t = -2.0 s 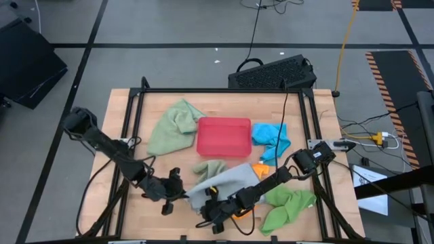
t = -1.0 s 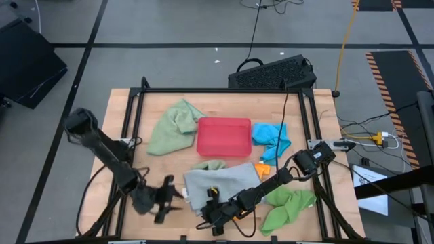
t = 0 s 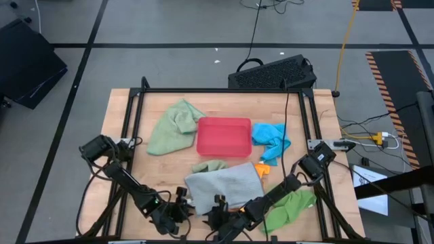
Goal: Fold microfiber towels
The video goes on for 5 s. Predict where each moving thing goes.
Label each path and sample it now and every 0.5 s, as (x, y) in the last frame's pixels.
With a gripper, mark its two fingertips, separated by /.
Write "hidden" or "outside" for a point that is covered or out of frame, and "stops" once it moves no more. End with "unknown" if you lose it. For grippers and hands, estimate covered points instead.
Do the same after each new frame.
robot's left gripper: (194, 209)/(193, 214) (194, 213)/(192, 221) (199, 212)/(195, 219) (197, 214)/(197, 214) (199, 213)/(199, 213) (200, 214)/(200, 214) (197, 205)/(194, 216) (192, 199)/(191, 211) (196, 189)/(199, 202) (198, 191)/(200, 197) (200, 197)/(201, 204)
robot's right gripper: (203, 222)/(203, 216) (192, 222)/(193, 211) (197, 219)/(199, 209) (204, 221)/(205, 211) (200, 221)/(201, 209) (197, 210)/(197, 207) (201, 217)/(201, 216) (208, 215)/(208, 214) (210, 205)/(210, 205) (214, 199)/(214, 199) (214, 197)/(214, 196)

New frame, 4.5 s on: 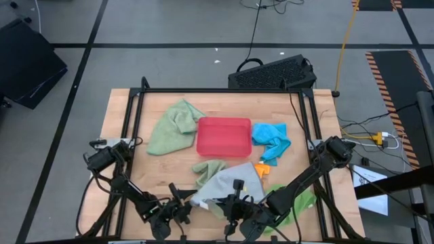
grey microfiber towel: (229, 187) (230, 187) (230, 187) (206, 189) (181, 178) (175, 159) (181, 157) (177, 158) (176, 176) (176, 186) (176, 197)
robot's left gripper: (198, 191)/(200, 197) (200, 197)/(201, 204) (200, 200)/(200, 202) (184, 198)/(184, 198) (153, 169)/(153, 169) (149, 148)/(150, 148) (159, 163)/(159, 163) (148, 147)/(148, 147) (156, 198)/(156, 198) (148, 216)/(148, 217) (154, 215)/(154, 215)
robot's right gripper: (214, 199)/(214, 199) (214, 197)/(214, 196) (213, 196)/(213, 196) (200, 194)/(200, 194) (191, 174)/(191, 174) (187, 143)/(187, 143) (192, 148)/(192, 148) (185, 135)/(185, 135) (190, 189)/(190, 189) (181, 211)/(181, 211) (185, 203)/(185, 203)

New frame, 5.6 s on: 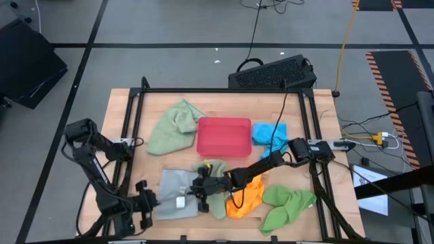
grey microfiber towel: (176, 195) (178, 190) (179, 186) (179, 183) (178, 180) (176, 182) stops
robot's left gripper: (161, 202)/(161, 202) (163, 180)/(164, 180) (163, 174)/(163, 175) (164, 167)/(165, 169) (162, 162)/(165, 168) (169, 188)/(170, 192) (165, 199)/(165, 203) (182, 201)/(181, 213) (191, 195)/(191, 207) (192, 193)/(192, 194) (191, 197)/(191, 199)
robot's right gripper: (187, 193)/(187, 193) (187, 179)/(187, 179) (187, 176)/(187, 176) (190, 168)/(190, 167) (194, 169)/(197, 161) (184, 193)/(184, 186) (190, 200)/(191, 193) (198, 207)/(198, 197) (199, 206)/(200, 196) (198, 204)/(198, 194) (195, 205)/(194, 191)

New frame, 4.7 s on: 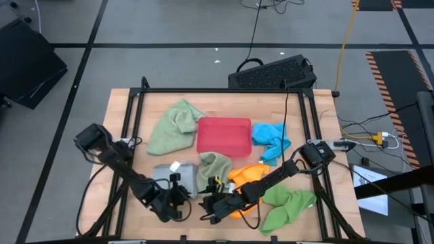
grey microfiber towel: (174, 182) (176, 187) (178, 191) (180, 191) (189, 180) (201, 161) (216, 150) (238, 135) (237, 126) (231, 128) (225, 129)
robot's left gripper: (191, 195)/(191, 196) (191, 199)/(191, 200) (192, 198)/(192, 202) (179, 200)/(180, 214) (178, 194)/(180, 209) (181, 169)/(189, 182) (202, 159)/(208, 172) (210, 149)/(217, 162) (219, 136)/(225, 150) (219, 132)/(226, 146) (215, 134)/(223, 147)
robot's right gripper: (198, 203)/(198, 193) (193, 202)/(192, 188) (190, 195)/(190, 194) (191, 188)/(191, 187) (192, 170)/(192, 170) (206, 146)/(206, 146) (225, 135)/(225, 135) (239, 125)/(239, 125) (244, 115)/(244, 114) (236, 112)/(236, 112) (229, 116)/(229, 116)

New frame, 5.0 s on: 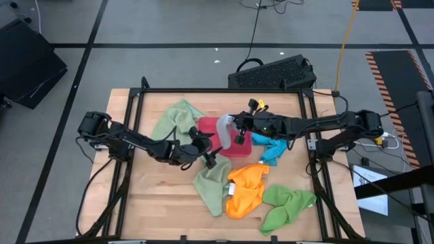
grey microfiber towel: (225, 129) (223, 128) (223, 126) (223, 127) (221, 127) (222, 124) (223, 128) (224, 133) (224, 139) (224, 142) (224, 142)
robot's left gripper: (215, 134)/(223, 147) (216, 134)/(223, 146) (220, 131)/(229, 143) (219, 133)/(221, 134) (206, 122)/(207, 123) (206, 120)/(206, 120) (208, 133)/(208, 134) (208, 133)/(208, 134) (208, 140)/(208, 141) stops
robot's right gripper: (229, 116)/(229, 116) (227, 113)/(228, 113) (228, 110)/(229, 110) (230, 113)/(230, 112) (233, 119)/(233, 119) (234, 116)/(235, 115) (234, 124)/(235, 123) (235, 125)/(235, 124) (236, 136)/(236, 131) (235, 143)/(235, 141) (237, 141)/(237, 141)

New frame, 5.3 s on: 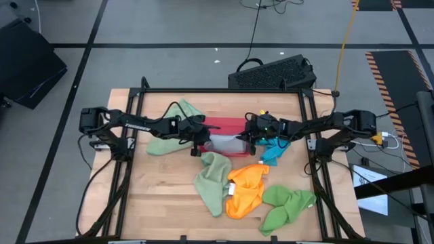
sage green microfiber towel: (175, 129) (175, 129) (175, 129) (175, 129) (175, 129) (175, 129) (175, 129) (175, 129) (175, 133) (176, 136) (176, 138)
robot's left gripper: (211, 136)/(211, 139) (211, 125)/(212, 134) (218, 129)/(218, 134) (214, 131)/(215, 133) (211, 133)/(212, 134) (207, 122)/(207, 123) (185, 130)/(186, 133) (184, 125)/(188, 133) (188, 127)/(188, 127) (183, 137)/(183, 137) (182, 148)/(182, 148)
robot's right gripper: (236, 137)/(236, 137) (236, 135)/(237, 131) (231, 130)/(232, 127) (228, 134)/(228, 134) (228, 135)/(228, 135) (227, 129)/(227, 129) (231, 142)/(231, 141) (230, 145)/(230, 144) (229, 139)/(229, 139) (226, 154)/(226, 153) (222, 151)/(224, 145)

